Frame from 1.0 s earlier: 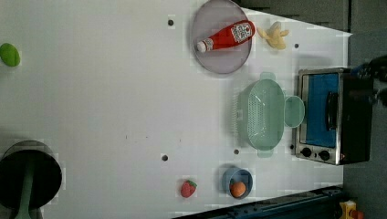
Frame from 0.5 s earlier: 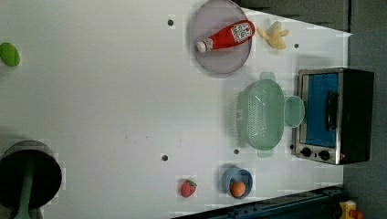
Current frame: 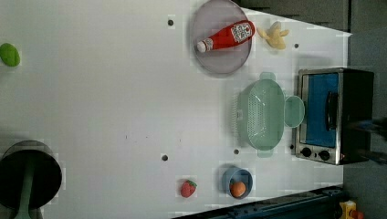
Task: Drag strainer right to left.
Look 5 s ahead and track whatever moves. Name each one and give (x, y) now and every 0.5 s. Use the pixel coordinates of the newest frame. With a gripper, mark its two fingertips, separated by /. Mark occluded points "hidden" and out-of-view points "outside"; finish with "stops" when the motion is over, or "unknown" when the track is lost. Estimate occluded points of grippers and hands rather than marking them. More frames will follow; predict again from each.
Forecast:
green oval strainer: (262, 115) (262, 115) (262, 115) (262, 115) (259, 114) (253, 113) (233, 117) (221, 122) (209, 121) (191, 117) (173, 114)
black robot gripper: (346, 126)/(356, 152) (269, 129)/(281, 153) (260, 120)/(267, 146) (250, 112)/(253, 138) (246, 108)/(247, 134) (239, 104)/(240, 131) (218, 108)/(220, 137) (204, 113)/(206, 143) (190, 106)/(190, 138) (170, 102)/(170, 136) (149, 100)/(150, 135)

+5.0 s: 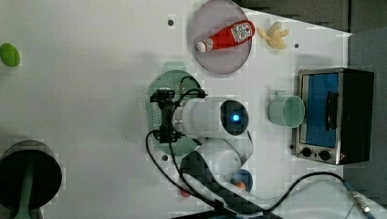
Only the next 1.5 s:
green oval strainer: (175, 113) (155, 124) stops
black robot gripper: (151, 99)/(151, 134) (129, 113)/(132, 148) (143, 118)/(150, 151) (200, 114)/(213, 151)

